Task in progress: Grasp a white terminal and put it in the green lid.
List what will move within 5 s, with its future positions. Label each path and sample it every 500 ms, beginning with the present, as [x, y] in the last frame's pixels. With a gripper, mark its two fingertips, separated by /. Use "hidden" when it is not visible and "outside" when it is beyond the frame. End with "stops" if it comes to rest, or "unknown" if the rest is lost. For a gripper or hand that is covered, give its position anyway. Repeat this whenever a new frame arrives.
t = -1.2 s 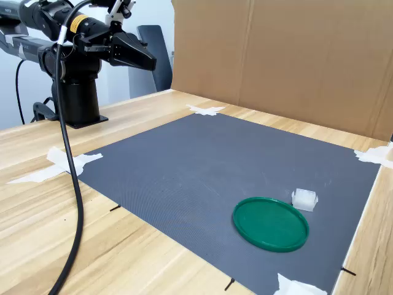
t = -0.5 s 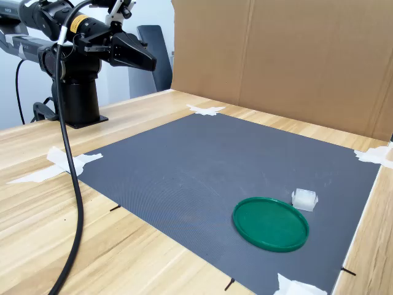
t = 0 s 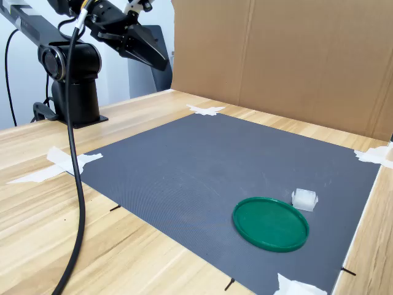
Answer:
black robot gripper: [165, 66]/[163, 64] [174, 41]/[172, 40] [169, 43]/[169, 42] [163, 62]/[164, 60] [251, 63]/[251, 61] [284, 70]/[283, 66] [278, 99]/[277, 90] [287, 118]/[284, 107] [293, 165]/[289, 148] [303, 195]/[297, 173] [304, 205]/[301, 188]

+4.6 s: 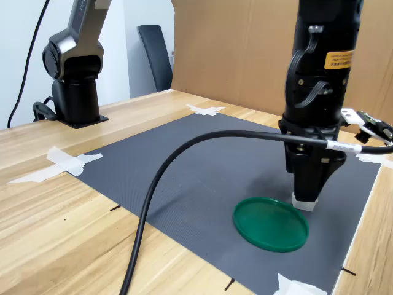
white plastic terminal: [305, 200] [305, 200] [308, 188] [316, 158] [285, 172] [254, 206] [249, 217] stops
black robot gripper: [305, 200]/[299, 176] [304, 206]/[302, 191] [307, 196]/[306, 186] [315, 162]/[313, 154] [282, 175]/[283, 167] [263, 206]/[265, 189] [275, 201]/[275, 178] [289, 166]/[286, 146] [293, 84]/[286, 76] outside outside

